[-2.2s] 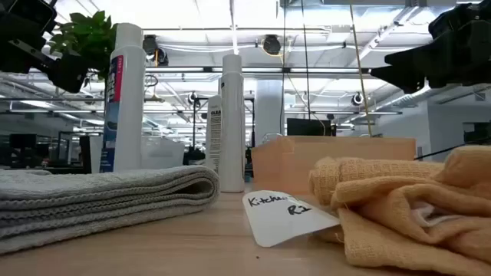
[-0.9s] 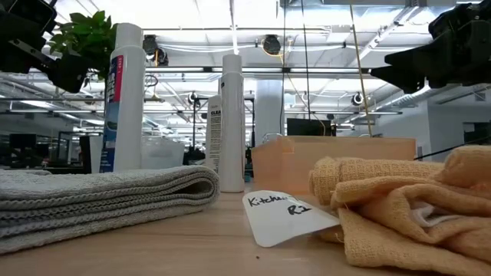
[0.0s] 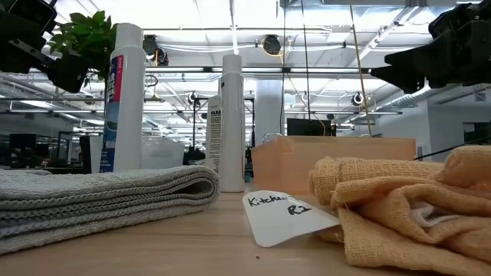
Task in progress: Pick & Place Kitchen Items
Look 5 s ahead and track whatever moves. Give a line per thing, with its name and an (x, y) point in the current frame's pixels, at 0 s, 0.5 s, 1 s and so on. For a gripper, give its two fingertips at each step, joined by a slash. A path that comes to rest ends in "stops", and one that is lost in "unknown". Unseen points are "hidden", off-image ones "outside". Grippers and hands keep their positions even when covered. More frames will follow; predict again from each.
robot's left gripper: (87, 65)/(31, 30) (87, 65)/(31, 30) (87, 65)/(31, 30) (87, 65)/(31, 30) (97, 1)/outside (114, 34)/outside (111, 53)/(117, 25) (151, 45)/(163, 21) (204, 74)/(220, 66) (193, 149)/(212, 148) (188, 164)/(207, 166)

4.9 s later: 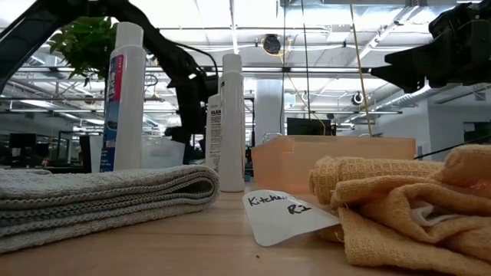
translucent white basket: (138, 158) (141, 154) (151, 148) (148, 157) (148, 157) (148, 157) (148, 157) (148, 157) (148, 157) (148, 157) (141, 156)
blue sponge: hidden hidden hidden hidden (175, 109) (156, 107) (143, 146) (145, 159) (147, 166) stops
robot's left gripper: (190, 162)/(209, 164) (188, 171)/(207, 175) (193, 175)/(198, 176) (202, 158)/(202, 158) (186, 85)/(186, 85) (173, 111)/(173, 111) (153, 140)/(154, 140) (156, 134)/(161, 136) (155, 133)/(161, 128) (137, 156)/(138, 154) (102, 156)/(102, 156)

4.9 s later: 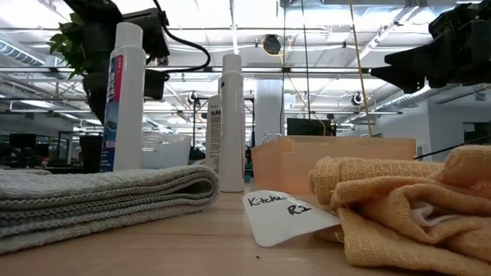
translucent white basket: (147, 156) (116, 156) stops
blue sponge: (147, 166) hidden hidden (110, 170) stops
robot's left gripper: (111, 157)/(110, 157) (73, 153)/(73, 153) (74, 154)/(68, 153) (64, 150)/(57, 148) (142, 98)/(137, 95) (222, 48)/(226, 48) (219, 119)/(232, 116) (215, 158)/(236, 154) (213, 172)/(234, 170) (219, 173)/(226, 172) (219, 170)/(220, 170)

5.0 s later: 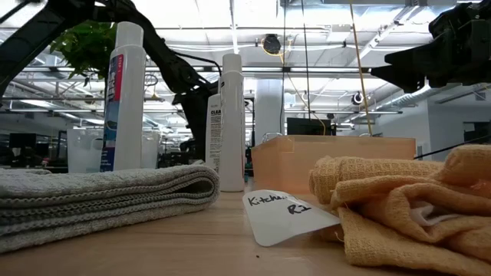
blue sponge: hidden hidden hidden hidden hidden hidden hidden hidden (193, 166) (186, 107) (129, 112)
robot's left gripper: (219, 170)/(220, 170) (227, 138)/(228, 138) (220, 171)/(240, 166) (204, 173)/(225, 173) (195, 164)/(217, 165) (181, 170)/(204, 171) (185, 177)/(207, 178) (191, 178)/(203, 179) (201, 167)/(202, 167) (186, 107)/(187, 107) (130, 123)/(132, 123)

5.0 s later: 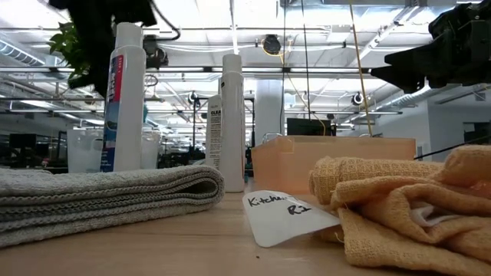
translucent white basket: (113, 156) (113, 156) (113, 156) (113, 156) (113, 156) (112, 156) (104, 156) (90, 156) (87, 156) stops
blue sponge: (110, 170) (110, 170) (110, 170) (110, 170) (110, 170) (110, 170) (102, 170) (89, 170) (87, 169) stops
blue sponge: (129, 112) (111, 146) (111, 162) (111, 162) (111, 162) (111, 162) (103, 162) (90, 162) (87, 163) stops
robot's left gripper: (130, 123)/(132, 123) (118, 154)/(121, 153) (108, 156)/(128, 154) (124, 135)/(145, 130) (178, 96)/(194, 83) (169, 137)/(183, 124) (148, 143)/(162, 129) (171, 111)/(187, 101) (180, 139)/(197, 133) (178, 168)/(196, 167) (175, 180)/(191, 181)

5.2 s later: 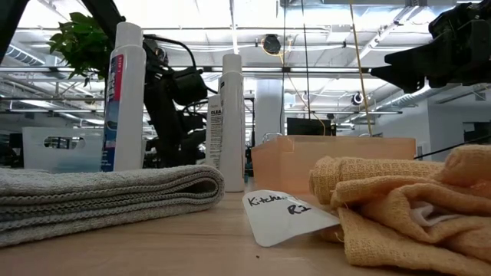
blue sponge: hidden hidden hidden hidden hidden hidden hidden (175, 122) (137, 103) (113, 114) (90, 123)
robot's left gripper: (177, 181)/(188, 181) (182, 182)/(182, 182) (186, 162)/(187, 162) (191, 160)/(198, 160) (185, 163)/(199, 164) (182, 186)/(194, 189) (187, 181)/(189, 181) (184, 129)/(185, 129) (135, 102)/(135, 102) (115, 115)/(114, 115) (93, 124)/(92, 124)

